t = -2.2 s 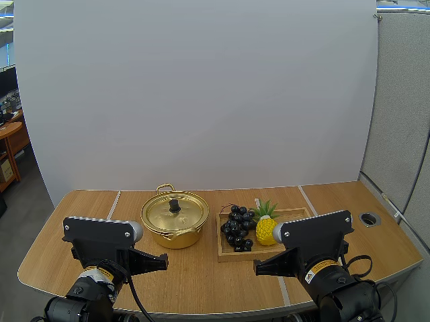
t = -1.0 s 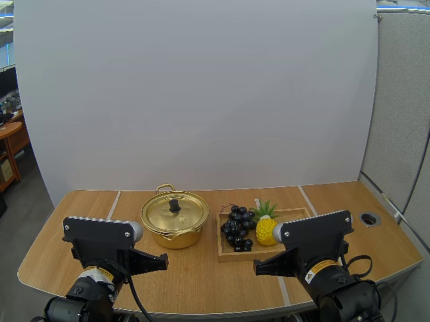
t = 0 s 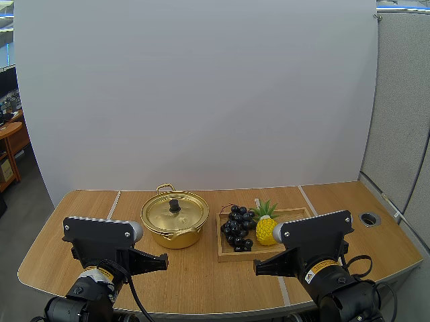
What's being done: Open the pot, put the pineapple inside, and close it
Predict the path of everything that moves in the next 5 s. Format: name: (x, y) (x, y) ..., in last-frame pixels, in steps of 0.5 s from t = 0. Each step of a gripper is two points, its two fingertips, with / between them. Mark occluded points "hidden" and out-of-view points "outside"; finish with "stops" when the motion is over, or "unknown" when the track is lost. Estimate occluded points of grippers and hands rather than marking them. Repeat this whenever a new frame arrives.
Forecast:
robot's left gripper: (132, 231)/(132, 231) (128, 212)/(128, 212) (113, 173)/(113, 173) (105, 165)/(105, 165) (120, 169)/(120, 169) (123, 172)/(135, 173) (110, 168)/(149, 171) (108, 160)/(146, 170) (137, 171)/(167, 189) (149, 168)/(173, 184) (159, 181)/(181, 193)
robot's right gripper: (291, 239)/(291, 239) (291, 237)/(291, 237) (302, 195)/(302, 195) (325, 180)/(325, 180) (312, 192)/(312, 192) (301, 204)/(302, 204) (283, 204)/(321, 198) stops

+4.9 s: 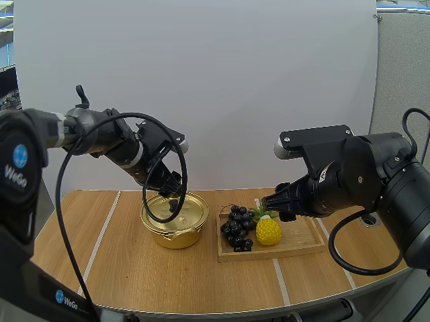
gold pot lid with black knob: (175, 211) (175, 211) (175, 211) (175, 210) (172, 178) (163, 78) hidden hidden hidden hidden hidden
robot's left gripper: (158, 176)/(181, 190) (164, 190)/(185, 202) (166, 194)/(186, 205) (173, 198)/(180, 202) (173, 185)/(181, 189) (156, 51)/(167, 56) outside outside stops
robot's right gripper: (283, 204)/(321, 198) (283, 204)/(321, 198) (283, 204)/(321, 198) (283, 204)/(321, 198) (283, 203)/(321, 197) (283, 203)/(321, 197) (283, 203)/(321, 197) (268, 199)/(303, 196) (261, 204)/(293, 200) (257, 208)/(287, 204) (255, 219)/(284, 215)

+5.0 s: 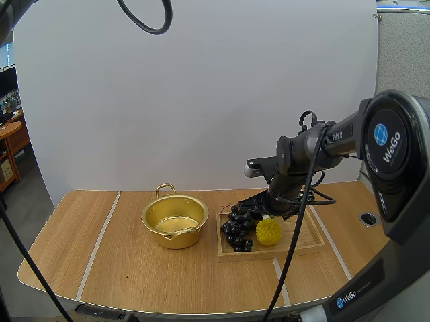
yellow toy pineapple: (267, 225) (267, 225) (267, 225) (267, 225) (267, 164) (207, 143) (180, 178) (176, 204) (177, 214) (177, 219) (179, 221)
robot's right gripper: (255, 219)/(284, 215) (254, 228)/(283, 224) (253, 235)/(281, 231) (254, 233)/(280, 230) (248, 167)/(276, 162) (189, 160)/(217, 150) (166, 197)/(191, 186) (166, 216)/(189, 205) (168, 228)/(190, 216) (168, 230)/(191, 217) (163, 200)/(188, 188)

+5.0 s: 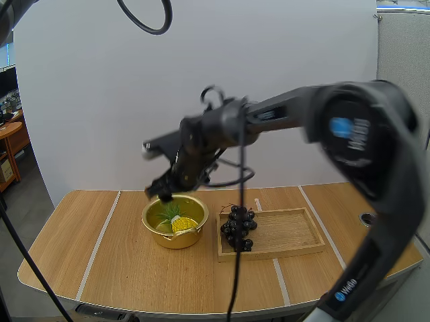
gold pot lid with black knob: hidden hidden hidden hidden hidden hidden hidden (171, 57) (174, 121) (176, 177) (175, 194)
robot's left gripper: outside outside outside outside outside outside outside (167, 30)/(179, 37) (174, 113)/(183, 118) (174, 166)/(182, 170) (174, 191)/(181, 195)
robot's right gripper: (163, 200)/(188, 188) (182, 142)/(217, 129) (222, 161)/(260, 144) (247, 216)/(282, 196) (274, 210)/(274, 210) (274, 212)/(274, 212) (276, 212)/(276, 212) (277, 211)/(277, 211) stops

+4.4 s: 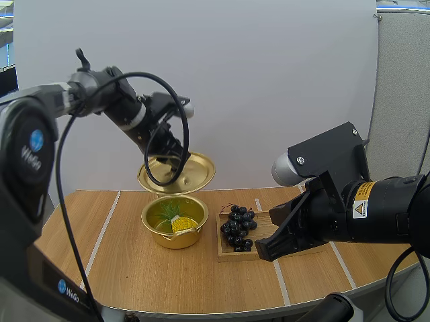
gold pot lid with black knob: (176, 173) (175, 190) (175, 208) (175, 211) stops
robot's left gripper: (175, 159)/(183, 163) (174, 188)/(181, 192) (174, 198)/(181, 202) (172, 197)/(184, 204) (165, 126)/(188, 142) (143, 74)/(176, 101) (135, 99)/(175, 129) (152, 166)/(157, 170) (146, 169)/(146, 169) (117, 130)/(117, 130) (118, 184)/(118, 184)
robot's right gripper: (277, 211)/(277, 211) (279, 210)/(279, 210) (281, 209)/(281, 209) (281, 209)/(281, 209) (281, 210)/(281, 210) (284, 209)/(284, 209) (289, 206)/(289, 206) (300, 197)/(300, 197) (317, 168)/(317, 168) (310, 141)/(310, 141) (283, 216)/(283, 216)

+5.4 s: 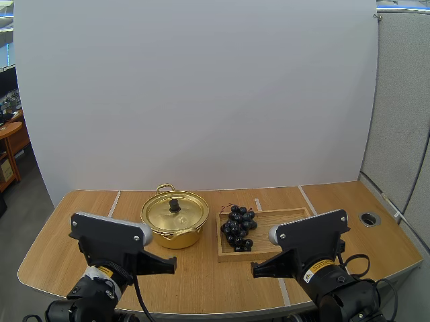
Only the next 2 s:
robot's left gripper: (141, 222)/(141, 222) (139, 231)/(139, 231) (132, 231)/(132, 231) stops

